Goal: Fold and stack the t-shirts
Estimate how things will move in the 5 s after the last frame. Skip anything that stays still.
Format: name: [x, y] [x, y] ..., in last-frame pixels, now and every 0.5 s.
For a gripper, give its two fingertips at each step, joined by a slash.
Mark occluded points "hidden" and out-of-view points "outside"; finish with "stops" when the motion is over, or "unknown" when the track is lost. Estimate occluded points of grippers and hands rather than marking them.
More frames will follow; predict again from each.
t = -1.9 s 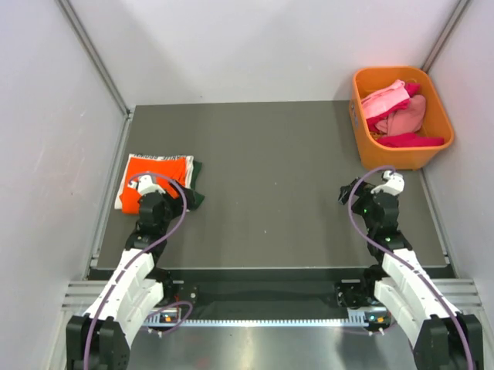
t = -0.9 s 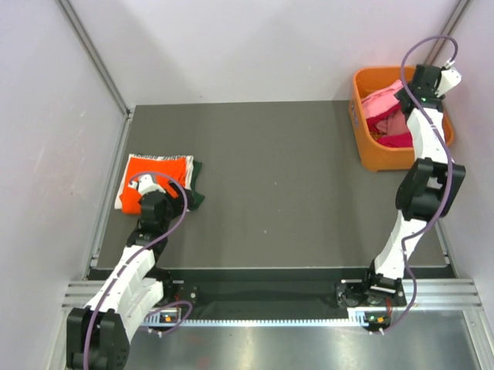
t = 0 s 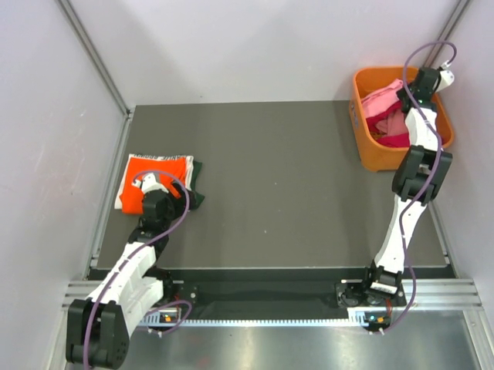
light pink t-shirt: [385, 98] [387, 93] [381, 103] [367, 118] [354, 127] [343, 134] [340, 138] stops
magenta t-shirt: [391, 109] [401, 121] [400, 124] [387, 135] [372, 147] [366, 152] [367, 152] [383, 139] [406, 121] stops
robot's left gripper: [174, 204]/[193, 193] [176, 203]/[194, 193] [179, 202]/[198, 193] [183, 204]/[202, 195] [187, 204]/[205, 195] stops
robot's right gripper: [401, 92]/[401, 92] [413, 65]/[413, 65] [396, 74]/[397, 74] [376, 97]/[376, 97] [357, 117]/[380, 127] [377, 127]/[400, 140] [390, 137]/[390, 137] [422, 84]/[422, 84] [395, 85]/[414, 95] [330, 115]/[344, 114] [336, 132]/[351, 129]

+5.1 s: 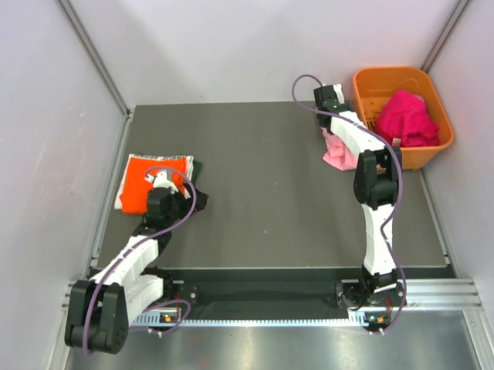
light pink t-shirt: [341, 140] [314, 168] [296, 181] [293, 183] [293, 183] [293, 183] [293, 181] [306, 182] [321, 183] [324, 183] [310, 174]
robot's left gripper: [189, 203]/[207, 196] [189, 204]/[207, 196] [194, 206]/[212, 196] [216, 193]/[234, 186] [208, 194]/[227, 188] [201, 192]/[220, 186] [201, 192]/[220, 187] [216, 193]/[234, 191] [254, 185]/[273, 186] [300, 186]/[317, 190] [283, 188]/[283, 188]
robot's right gripper: [343, 131]/[347, 130] [300, 152]/[301, 152] [283, 185]/[295, 177] [304, 168]/[317, 168] [299, 150]/[307, 152] [304, 153]/[304, 153] [294, 133]/[294, 133] [357, 109]/[358, 109] [352, 126]/[352, 126] [350, 127]/[350, 127] [356, 130]/[356, 130]

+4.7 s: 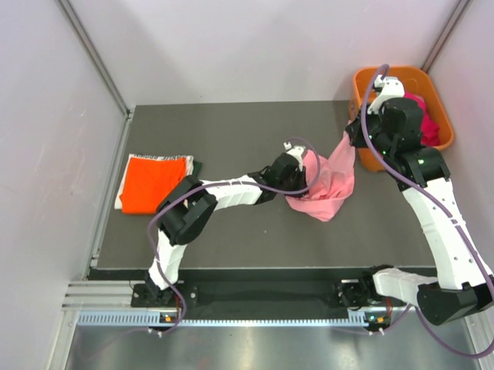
light pink t-shirt: [324, 183] [298, 167] [273, 151] [302, 174] [301, 207] [271, 215] [261, 210] [260, 210] [260, 210] [259, 207] [264, 188]
robot's left gripper: [306, 191]/[308, 191] [231, 156]/[231, 156] [181, 116]/[181, 116] [186, 106]/[186, 106] [211, 150]/[211, 150] [204, 171]/[204, 171] [198, 175]/[198, 175] [198, 182]/[198, 182] [198, 181]/[198, 181] [199, 181]/[199, 181] [208, 200]/[208, 200]
robot's right gripper: [350, 127]/[350, 127] [356, 136]/[356, 136] [368, 113]/[368, 113] [492, 86]/[492, 86] [378, 76]/[378, 76] [266, 99]/[286, 101] [313, 178]/[332, 180] [320, 228]/[333, 231] [327, 239]/[340, 244] [333, 232]/[333, 233] [319, 130]/[319, 130]

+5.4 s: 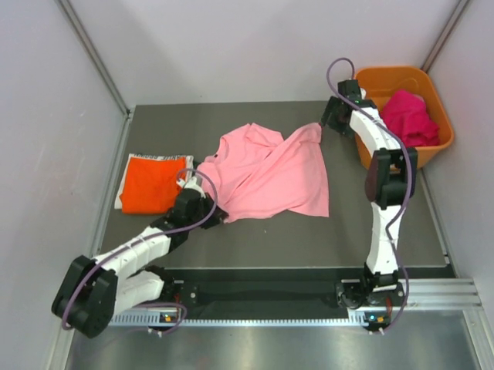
robot's left gripper: [225, 215]/[227, 214] [199, 203]/[216, 196] [191, 203]/[207, 196] [185, 202]/[200, 194] [189, 205]/[205, 199] [201, 217]/[215, 212] [199, 216]/[208, 212] [203, 212]/[207, 211] [201, 213]/[207, 211] [204, 214]/[204, 214] [198, 213]/[198, 213]
robot's right gripper: [322, 127]/[339, 134] [320, 179]/[341, 185] [325, 206]/[333, 208] [319, 209]/[329, 211] [339, 206]/[339, 206] [356, 204]/[356, 204] [354, 201]/[354, 201] stops

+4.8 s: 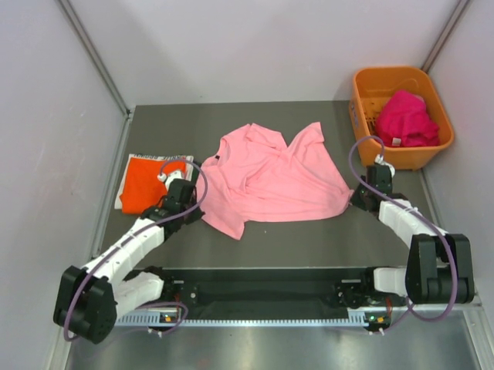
light pink t-shirt: [269, 180] [269, 178] [269, 164] [265, 151] [242, 179] [281, 148] [267, 71] [270, 122] [269, 159] stops
robot's left gripper: [199, 212]/[199, 212] [193, 200]/[193, 200] [187, 167]/[187, 167] [151, 105]/[151, 105] [82, 105]/[82, 105] [204, 87]/[204, 87] [183, 7]/[183, 7] [202, 133]/[202, 133] [195, 183]/[195, 183] [198, 195]/[198, 195] [198, 169]/[198, 169]
robot's right gripper: [354, 200]/[354, 200] [351, 198]/[351, 198] [352, 164]/[352, 164] [373, 112]/[373, 112] [428, 125]/[428, 125] [373, 86]/[373, 86] [385, 38]/[385, 38] [344, 146]/[344, 146] [349, 188]/[349, 188] [355, 202]/[355, 202] [356, 186]/[356, 186]

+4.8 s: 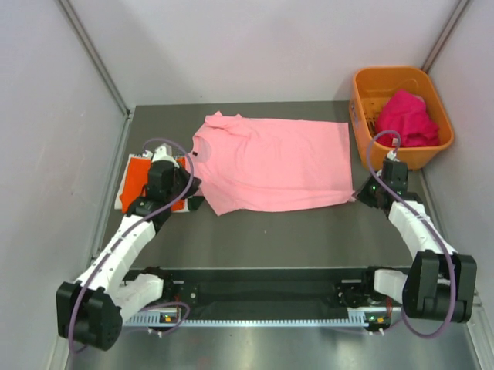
light pink t-shirt: [271, 164] [271, 155] stops
robot's left gripper: [199, 181]/[199, 181] [199, 153]/[199, 153] [201, 135]/[201, 135] [204, 132]/[204, 132] [205, 131]/[205, 131] [205, 124]/[205, 124] [207, 121]/[207, 121] [203, 118]/[212, 113] [183, 126]/[195, 118] [183, 149]/[194, 140] [177, 152]/[188, 144]
robot's right gripper: [355, 195]/[355, 195] [353, 176]/[353, 176] [354, 171]/[354, 171] [355, 171]/[355, 171] [352, 171]/[352, 171] [351, 169]/[351, 169] [348, 165]/[349, 165] [346, 154]/[362, 161] [350, 183]/[360, 190] [344, 190]/[349, 197] [345, 186]/[345, 187]

